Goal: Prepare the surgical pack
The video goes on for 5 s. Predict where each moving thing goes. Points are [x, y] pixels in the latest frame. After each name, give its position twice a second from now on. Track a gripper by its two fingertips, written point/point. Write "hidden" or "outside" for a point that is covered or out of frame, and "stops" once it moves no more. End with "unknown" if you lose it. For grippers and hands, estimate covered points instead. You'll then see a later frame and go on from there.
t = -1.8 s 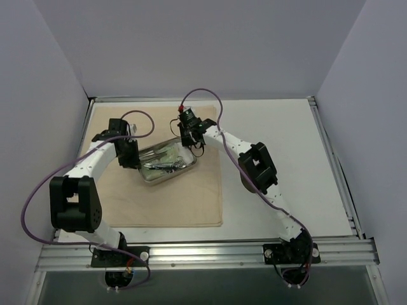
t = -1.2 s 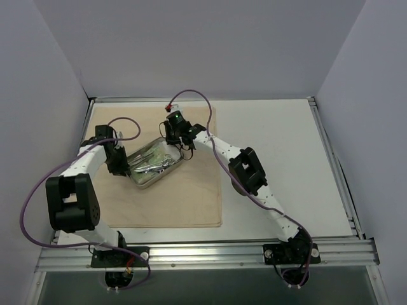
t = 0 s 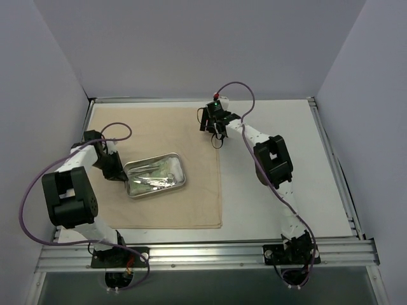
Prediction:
steel instrument tray: [155, 175] [154, 174] [157, 176] [179, 177] [181, 176] [181, 176] [186, 176] [194, 174] [200, 173] [201, 174] [203, 176]
beige wrapping cloth: [153, 168] [152, 168] [157, 171] [182, 173] [184, 173] [186, 173] [192, 172] [203, 171] [209, 170] stops
robot's left gripper: [128, 179]/[128, 179] [124, 180]/[129, 178] [115, 172]/[125, 168] [103, 163]/[115, 162] [89, 171]/[101, 170] [86, 180]/[98, 178] [95, 175]/[106, 175] [99, 163]/[109, 164] [100, 165]/[111, 166] stops
robot's right gripper: [204, 127]/[218, 130] [209, 131]/[213, 132] [225, 139]/[227, 140] [262, 158]/[267, 161] [266, 137]/[281, 145] [270, 147]/[277, 150] [295, 162]/[297, 164] [285, 139]/[300, 148] [227, 180]/[237, 182] [222, 183]/[227, 184] [234, 176]/[236, 176]

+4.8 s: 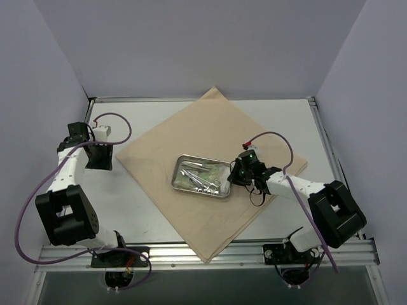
steel instrument tray: [202, 176] [204, 175] [206, 174] [206, 173] [208, 172] [208, 171] stops
robot's left gripper: [101, 167]/[112, 168] [100, 167]/[111, 168] [100, 167]/[111, 168] [101, 166]/[112, 168] [102, 168]/[113, 169] [102, 169]/[113, 170] [102, 170]/[113, 171] [102, 169]/[113, 171] [101, 169]/[112, 170] [99, 174]/[111, 176] [100, 175]/[111, 177]
robot's right gripper: [229, 179]/[231, 179] [229, 166]/[231, 166] [228, 164]/[236, 163] [231, 166]/[237, 166] [234, 171]/[236, 171] [234, 172]/[236, 172] [234, 171]/[236, 171] [234, 166]/[246, 168] [190, 201]/[208, 191] [188, 261]/[200, 245] [197, 257]/[205, 247]

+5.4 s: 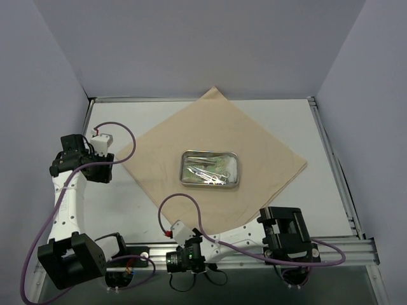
beige wrapping cloth: [209, 170] [209, 170] [210, 158] [211, 154] [211, 150] stops
robot's left gripper: [100, 175]/[111, 177] [100, 175]/[112, 178] [115, 158]/[126, 162] [137, 148]/[146, 152] [149, 144]/[157, 148] [151, 143]/[160, 147] [170, 130]/[175, 133] [197, 126]/[199, 128] [206, 146]/[208, 147] [207, 135]/[209, 136] [192, 114]/[194, 116]
robot's right gripper: [201, 254]/[209, 245] [205, 241]/[207, 240] [209, 167]/[210, 166] [209, 139]/[211, 137] [212, 141]/[213, 139] [206, 137]/[218, 131] [217, 121]/[219, 120] [212, 137]/[213, 137] [211, 143]/[212, 143] [213, 133]/[214, 133] [243, 122]/[245, 122]

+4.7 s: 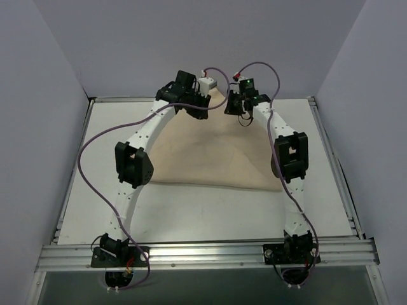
robot's left gripper: [205, 116]/[208, 118] [178, 142]/[180, 143] [173, 164]/[175, 166] [176, 166]/[178, 167] [177, 162]/[179, 163] [174, 160]/[175, 161] [175, 171]/[176, 173] [175, 170]/[176, 171] [166, 169]/[167, 171] [164, 175]/[165, 177] [160, 172]/[161, 174]
robot's right gripper: [224, 113]/[227, 113] [243, 144]/[245, 144] [241, 169]/[242, 169] [241, 171]/[242, 171] [242, 171]/[243, 171] [244, 162]/[246, 162] [244, 180]/[246, 181] [246, 171]/[248, 172] [257, 181]/[259, 181] [258, 181]/[260, 181] [270, 188]/[272, 189]

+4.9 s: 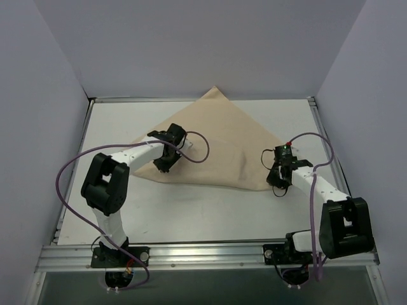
beige wrapping cloth: [213, 149] [212, 148] [212, 148] [211, 148] [206, 148] [198, 147] [191, 145] [185, 144] stops
robot's left gripper: [161, 170]/[162, 171] [159, 175]/[160, 176] [162, 166]/[163, 168] [160, 159]/[162, 161] [160, 155]/[163, 157] [163, 158]/[165, 159] [164, 157]/[166, 158] [165, 162]/[166, 163] [162, 158]/[163, 158] [158, 144]/[160, 145] [182, 146]/[184, 147]
robot's right gripper: [269, 183]/[271, 184] [270, 184]/[272, 186] [298, 162]/[308, 173] [297, 159]/[301, 164] [294, 158]/[295, 160] [239, 137]/[241, 138] [192, 137]/[193, 138] [181, 143]/[183, 144] [166, 145]/[174, 148] [178, 135]/[187, 135] [212, 176]/[214, 176]

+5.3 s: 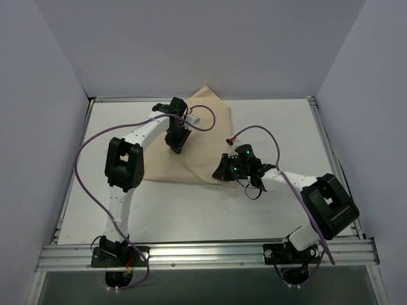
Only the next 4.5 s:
beige wrapping cloth: [184, 144] [184, 144] [184, 144] [184, 144] [184, 144] [184, 144] [185, 144] [188, 145] [194, 146] [200, 147]
robot's left gripper: [178, 153]/[180, 153] [169, 132]/[172, 134] [83, 148]/[89, 147] [104, 151]/[110, 150] [109, 155]/[113, 154] [105, 154]/[111, 153] [111, 153]/[111, 153] [114, 141]/[114, 141] [170, 125]/[170, 125] [219, 143]/[219, 143]
robot's right gripper: [213, 176]/[214, 176] [201, 141]/[203, 140] [200, 140]/[205, 139] [202, 142]/[207, 142] [208, 147]/[213, 147] [209, 147]/[214, 147] [212, 150]/[218, 150] [217, 151]/[222, 151] [226, 148]/[233, 149] [225, 152]/[229, 154]

